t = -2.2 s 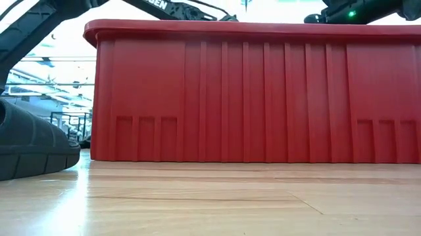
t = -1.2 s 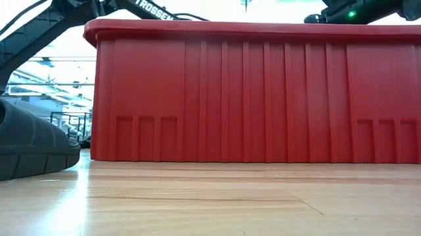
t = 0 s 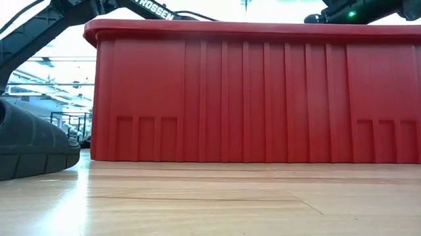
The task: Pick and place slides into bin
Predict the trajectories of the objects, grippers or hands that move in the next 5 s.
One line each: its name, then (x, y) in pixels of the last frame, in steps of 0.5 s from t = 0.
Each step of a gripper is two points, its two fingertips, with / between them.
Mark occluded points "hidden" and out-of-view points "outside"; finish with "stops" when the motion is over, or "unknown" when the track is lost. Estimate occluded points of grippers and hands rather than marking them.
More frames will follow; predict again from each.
left gripper: (203, 128)/(225, 128) (197, 130)/(224, 130) (205, 124)/(231, 124) (209, 121)/(235, 121) (204, 120)/(231, 120) (211, 99)/(237, 99) (208, 107)/(234, 107) (201, 117)/(227, 117) (193, 127)/(220, 127) (187, 134)/(214, 134) (191, 132)/(218, 132)

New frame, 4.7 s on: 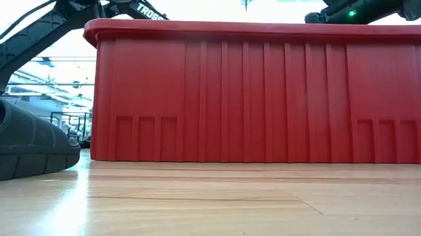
left gripper: (187, 134)/(214, 134) (194, 131)/(220, 131) (199, 126)/(226, 126) (194, 110)/(221, 110) (189, 94)/(217, 94) (182, 71)/(209, 71) outside outside outside outside outside
right gripper: (289, 37)/(299, 39) (289, 37)/(299, 39) (289, 37)/(299, 39) (289, 37)/(299, 39) (289, 37)/(299, 39) (289, 37)/(299, 39) (289, 36)/(299, 39) (285, 31)/(294, 34) (279, 18)/(284, 22) (278, 12)/(284, 20) (278, 13)/(282, 21)

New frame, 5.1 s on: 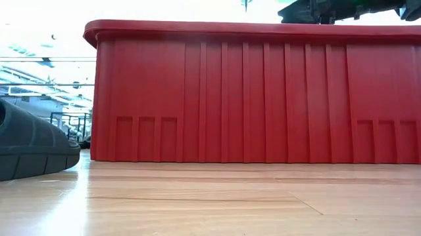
black slide sandal: (23, 142) (23, 142) (23, 142) (30, 143) (34, 143) (32, 141) (20, 123) (12, 96) (35, 37) (97, 3) (158, 2)
left gripper: outside outside (0, 102)/(0, 95) (2, 114)/(23, 104) (10, 113)/(50, 103) (18, 121)/(49, 107) (8, 96)/(28, 84) (0, 75)/(12, 66) outside outside outside
right gripper: (278, 13)/(282, 22) (278, 14)/(282, 22) (278, 16)/(282, 23) (277, 19)/(282, 26) (276, 23)/(281, 29) (276, 23)/(281, 29) (276, 23)/(281, 29) (275, 19)/(280, 25) (274, 3)/(282, 9) (280, 0)/(298, 9) outside

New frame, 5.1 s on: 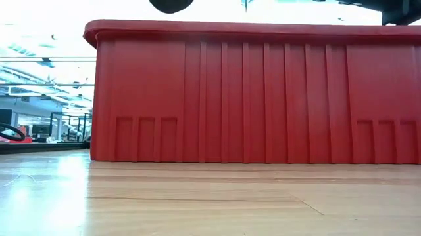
black slide sandal: (170, 2) (207, 0) hidden hidden (240, 0) (236, 1) (237, 1) (235, 3) (234, 5) (234, 7) (234, 9)
right gripper: outside outside outside outside outside outside outside (247, 0)/(253, 0) (242, 0)/(249, 1) (238, 0)/(245, 3) (236, 1)/(243, 7)

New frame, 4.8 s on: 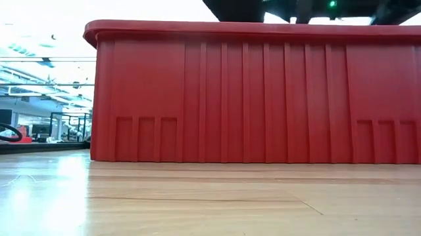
black slide sandal: (235, 9) (233, 8) (243, 10) (240, 11) (237, 10) (236, 10) (234, 10) (231, 11) (227, 12) stops
left gripper: outside outside outside outside (169, 14)/(189, 4) (173, 21)/(190, 11) (165, 6)/(183, 3) outside outside outside outside
right gripper: (239, 2)/(245, 7) (233, 1)/(239, 6) (245, 10)/(250, 15) (241, 13)/(246, 17) (238, 10)/(243, 14) (237, 10)/(241, 14) (235, 9)/(240, 14) (232, 12)/(236, 17) (228, 16)/(233, 20) (227, 16)/(232, 20) (227, 18)/(235, 22)

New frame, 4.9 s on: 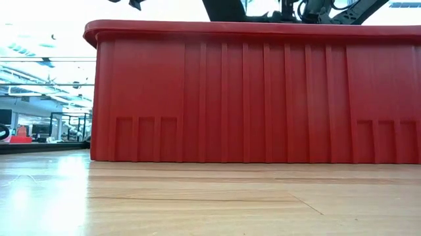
black slide sandal: (225, 13) (219, 16) (213, 20) (222, 36) hidden hidden hidden hidden hidden hidden hidden
left gripper: outside outside (201, 0)/(210, 0) (214, 29)/(222, 23) (196, 57)/(207, 53) (186, 89)/(199, 86) (185, 96)/(198, 94) (187, 106)/(201, 104) (189, 116)/(204, 114) (188, 119)/(210, 117) (184, 115)/(213, 113)
right gripper: (226, 17)/(233, 22) (232, 21)/(245, 25) (238, 26)/(257, 29) (243, 26)/(262, 29) (251, 22)/(263, 26) (254, 22)/(264, 25) (255, 22)/(265, 25) (257, 22)/(267, 25) stops

